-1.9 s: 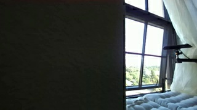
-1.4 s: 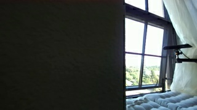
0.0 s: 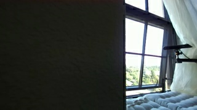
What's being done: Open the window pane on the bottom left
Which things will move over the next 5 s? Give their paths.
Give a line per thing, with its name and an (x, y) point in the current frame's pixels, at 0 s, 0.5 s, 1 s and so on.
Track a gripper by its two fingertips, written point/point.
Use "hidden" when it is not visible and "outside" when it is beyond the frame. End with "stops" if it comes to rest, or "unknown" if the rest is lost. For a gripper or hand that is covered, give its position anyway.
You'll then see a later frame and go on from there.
gripper: outside outside (189, 24)/(184, 25) (177, 26)/(171, 30) (168, 28)/(167, 32) (155, 21)/(155, 25) (155, 21)/(155, 24) (152, 23)/(152, 28) (135, 26)/(135, 32) (125, 29)/(126, 35) (124, 32)/(125, 37)

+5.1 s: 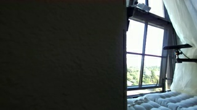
gripper: (123, 32)/(124, 37) (116, 31)/(116, 35) (117, 36)/(117, 39) (118, 38)/(118, 41) (118, 39)/(118, 42) (119, 43)/(119, 46) (124, 55)/(127, 59) (124, 58)/(127, 63) (118, 58)/(121, 63) (110, 56)/(114, 62) (108, 57)/(113, 64)

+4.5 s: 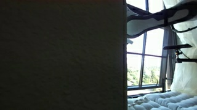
gripper: (110, 56)/(114, 62) (108, 57)/(113, 64) (108, 58)/(113, 64) (108, 59)/(112, 66) (104, 59)/(108, 66) (104, 60)/(108, 68) (105, 64)/(107, 67) (106, 66)/(106, 66) (106, 66)/(106, 66) (106, 66)/(106, 66) (105, 65)/(107, 68)

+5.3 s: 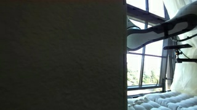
gripper: (104, 63)/(108, 69) (103, 62)/(109, 70) (98, 58)/(101, 66) (96, 57)/(100, 67) (97, 58)/(101, 67) (101, 59)/(106, 68) (111, 56)/(117, 64) (115, 54)/(122, 63) (114, 56)/(123, 66) (115, 55)/(123, 64) (115, 55)/(123, 63)

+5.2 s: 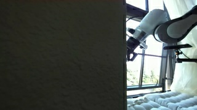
black window handle: hidden hidden hidden hidden hidden hidden hidden hidden hidden (130, 89) (128, 93)
gripper: (115, 55)/(123, 63) (114, 54)/(122, 63) (110, 55)/(117, 62) (107, 56)/(113, 63) (105, 57)/(110, 64) (107, 61)/(114, 67) (109, 65)/(117, 71) (110, 70)/(119, 76) (113, 63)/(123, 70) (123, 56)/(132, 65) (134, 53)/(143, 64)

